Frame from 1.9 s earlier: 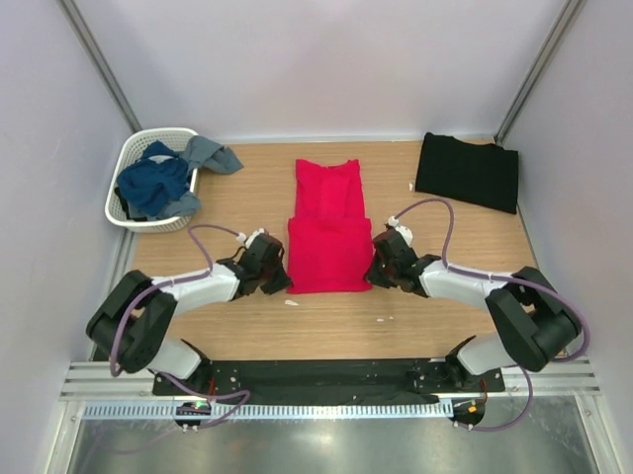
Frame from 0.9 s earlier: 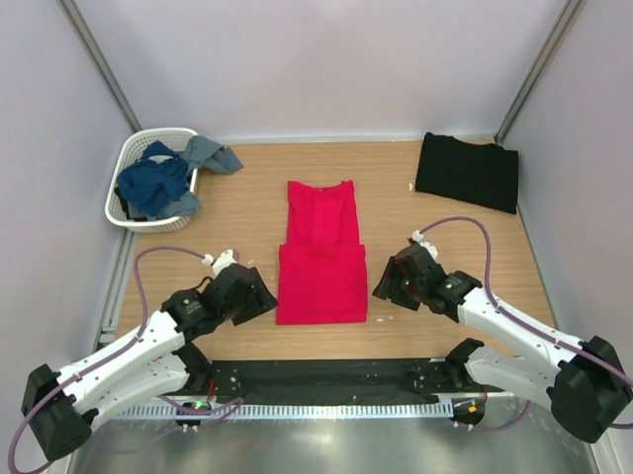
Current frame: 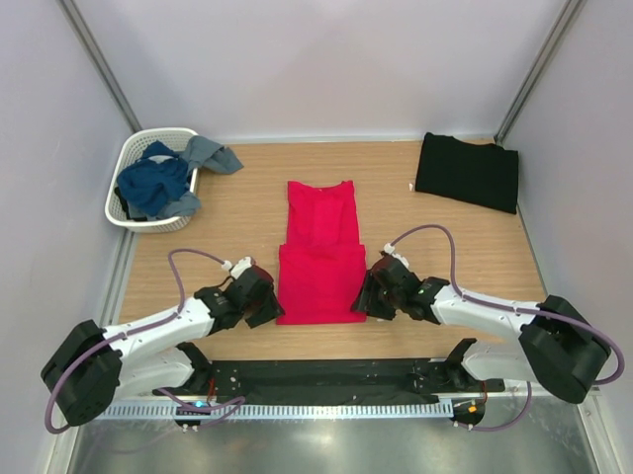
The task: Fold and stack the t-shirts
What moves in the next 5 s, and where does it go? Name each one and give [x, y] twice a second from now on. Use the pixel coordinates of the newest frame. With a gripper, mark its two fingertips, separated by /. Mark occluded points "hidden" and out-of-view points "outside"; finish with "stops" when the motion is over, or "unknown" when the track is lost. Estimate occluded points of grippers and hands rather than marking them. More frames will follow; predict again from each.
red t-shirt: [321, 257] [325, 259] [326, 270] [321, 256] [323, 238] [327, 230] [326, 223] [329, 219] [331, 216] stops
robot's left gripper: [271, 316]/[283, 311] [284, 316]/[284, 316] [285, 337]/[285, 337] [281, 287]/[281, 287] [278, 245]/[278, 245] [282, 224]/[282, 224] [280, 198]/[281, 198] [285, 202]/[285, 202] [272, 193]/[293, 182] [311, 209]/[311, 209] [310, 188]/[311, 188]
robot's right gripper: [352, 308]/[366, 312] [361, 316]/[362, 316] [369, 329]/[369, 329] [358, 286]/[359, 286] [365, 239]/[365, 239] [360, 212]/[360, 212] [349, 195]/[349, 195] [353, 190]/[353, 190] [359, 175]/[373, 181] [341, 201]/[342, 202] [339, 181]/[341, 182]

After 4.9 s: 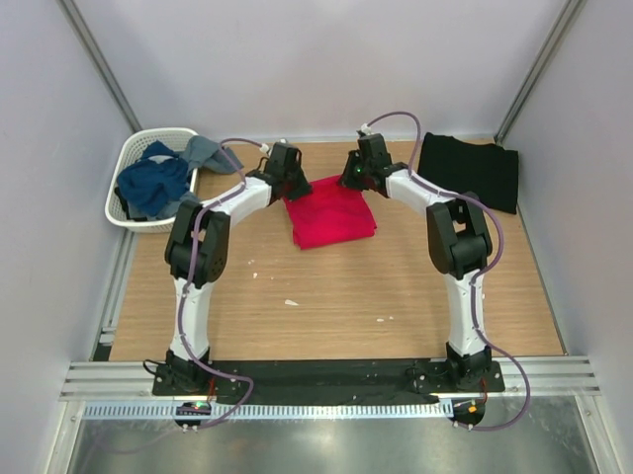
red t-shirt: [330, 212] [330, 211] [330, 211] [329, 210] [331, 210] [354, 193] [389, 167] [410, 159] [432, 151] [442, 147] [446, 148]
robot's left gripper: [310, 191]/[311, 191] [310, 189]/[310, 188] [281, 178]/[303, 170] [250, 241]/[281, 229] [238, 254]/[268, 240] [236, 256]/[267, 243] [243, 252]/[275, 239] [248, 243]/[279, 231] [253, 243]/[283, 232] stops
robot's right gripper: [339, 184]/[340, 184] [343, 183]/[346, 184] [345, 171]/[370, 175] [351, 205]/[376, 208] [358, 208]/[364, 208] [387, 188]/[387, 188] [405, 146]/[405, 146] [435, 137]/[436, 137] [458, 128]/[459, 128] [460, 122]/[461, 122] [469, 123]/[469, 124]

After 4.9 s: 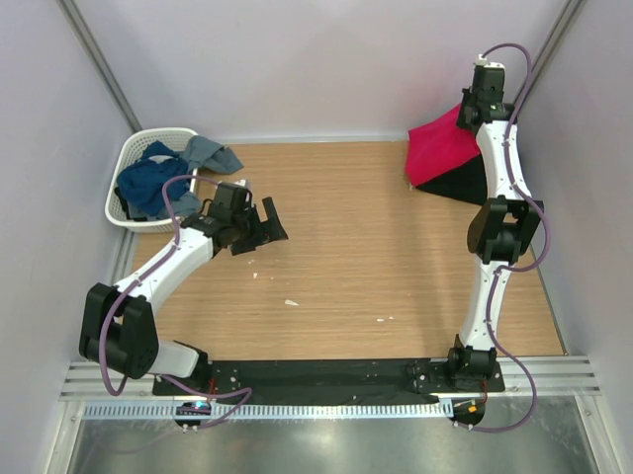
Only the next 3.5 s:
red t-shirt: [443, 146] [458, 157] [465, 167] stops
robot's left gripper: [256, 247]/[286, 236] [257, 248]/[286, 237] [256, 250]/[286, 239] [253, 250]/[283, 239] [249, 234]/[279, 222] [238, 235]/[270, 223] [208, 229]/[240, 214] [205, 273]/[231, 255]
robot's right gripper: [467, 123]/[467, 123] [491, 141]/[492, 141] [500, 171]/[500, 171] [494, 149]/[521, 159] [480, 150]/[506, 162] [479, 161]/[505, 175] [488, 145]/[520, 163] [456, 221]/[479, 241]

